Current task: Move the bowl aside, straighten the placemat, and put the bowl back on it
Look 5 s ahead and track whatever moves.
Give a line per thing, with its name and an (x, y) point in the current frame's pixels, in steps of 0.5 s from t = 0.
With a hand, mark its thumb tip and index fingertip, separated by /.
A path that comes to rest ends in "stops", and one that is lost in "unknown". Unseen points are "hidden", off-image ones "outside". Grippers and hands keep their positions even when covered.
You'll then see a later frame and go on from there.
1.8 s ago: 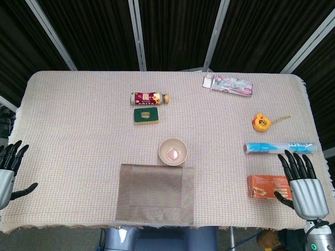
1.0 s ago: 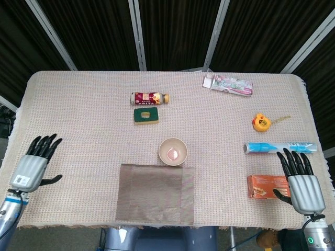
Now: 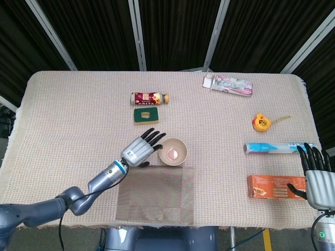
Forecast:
beige bowl: (173, 152) (172, 152) (162, 141) (99, 126) (70, 128) (68, 137) stops
left robot hand: (148, 163)/(162, 147) (159, 161)/(166, 153) (151, 151)/(157, 144) (91, 139)/(93, 133) (63, 141)/(64, 135) (69, 155)/(73, 139) (94, 189)/(103, 175) (105, 210)/(114, 201) (111, 217)/(120, 209) (116, 217)/(125, 209) (120, 216)/(129, 208)
right robot hand: (288, 185)/(298, 146) (292, 183)/(303, 145) (289, 185)/(300, 146) (283, 190)/(291, 151) (280, 192)/(287, 153) (281, 192)/(287, 154) (281, 193)/(287, 154) (283, 192)/(291, 153) stops

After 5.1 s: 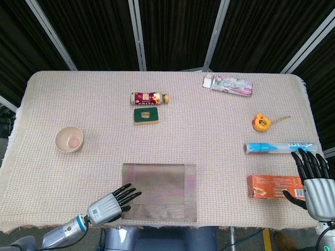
brown woven placemat: (159, 192) (161, 191) (161, 191) (161, 191) (162, 191) (162, 191) (161, 190) (161, 174) (149, 161) stops
left robot hand: (121, 215)/(129, 208) (125, 216)/(133, 208) (127, 214)/(136, 207) (125, 217)/(134, 209) (127, 215)/(133, 209) (129, 213)/(133, 208) (133, 186)/(137, 179) (128, 131)/(128, 127) (106, 119)/(105, 111) (83, 131)/(76, 96) (45, 153)/(32, 116)
right robot hand: (284, 191)/(292, 152) (284, 191)/(293, 152) (285, 190)/(293, 152) (285, 190)/(293, 152) (285, 190)/(293, 152) (284, 191)/(292, 152) (284, 191)/(292, 152) (287, 188)/(296, 149) (286, 187)/(294, 149) (265, 193)/(261, 158) (224, 208)/(204, 185)

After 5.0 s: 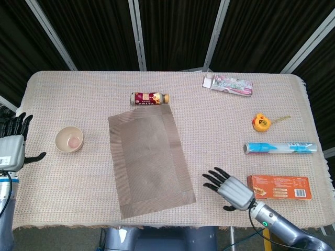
brown woven placemat: (150, 161) (150, 161) (150, 161) (150, 161) (150, 161) (150, 161) (151, 161) (153, 166) (175, 173) (192, 159) (192, 156)
left robot hand: (45, 153)/(32, 116) (45, 160)/(33, 122) (45, 162)/(34, 124) (46, 161)/(35, 123) (47, 162)/(37, 124) (47, 163)/(37, 124) (47, 163)/(37, 124) (48, 163)/(38, 125) (48, 164)/(39, 127) (45, 164)/(36, 127) (50, 166)/(42, 128)
right robot hand: (224, 208)/(204, 185) (206, 206)/(187, 188) (195, 203)/(177, 188) (189, 202)/(172, 187) (191, 205)/(174, 191) (190, 203)/(174, 189) (187, 198)/(175, 187) (187, 197)/(180, 189) (219, 187)/(214, 181) (228, 158)/(225, 153) (237, 149)/(223, 131)

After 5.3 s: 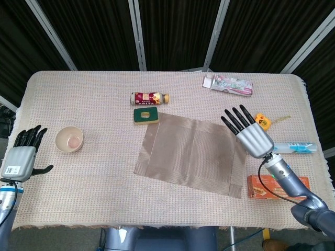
brown woven placemat: (192, 154) (192, 154) (192, 154) (192, 154) (192, 155) (192, 155) (192, 155) (192, 155) (193, 157) (186, 163) (174, 169)
left robot hand: (52, 166)/(47, 129) (84, 168)/(92, 139) (113, 172)/(124, 152) (130, 169)/(142, 153) (136, 172)/(147, 156) (133, 172)/(144, 156) (137, 170)/(148, 159) (140, 173)/(149, 162) (143, 175)/(149, 168) (137, 188)/(143, 181) (124, 195)/(129, 188)
right robot hand: (242, 144)/(222, 118) (261, 172)/(260, 134) (260, 186)/(264, 148) (263, 183)/(270, 145) (264, 183)/(271, 145) (265, 183)/(272, 144) (265, 183)/(273, 144) (266, 183)/(273, 144) (266, 183)/(273, 145) (264, 185)/(272, 146) (263, 186)/(270, 147)

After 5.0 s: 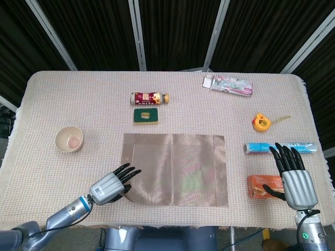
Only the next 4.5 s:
beige bowl: (69, 139) (69, 139) (69, 139) (69, 139) (69, 139) (70, 138) (72, 136) (93, 139) (136, 157) (153, 172)
brown woven placemat: (174, 169) (169, 172) (163, 175) stops
left robot hand: (124, 195)/(129, 188) (118, 199)/(125, 192) (113, 203)/(119, 196) (97, 199)/(114, 168) (78, 171)/(85, 141) (67, 154)/(69, 138) (70, 150)/(70, 143) (88, 153)/(89, 148) (127, 170)/(131, 164) (138, 183)/(151, 165)

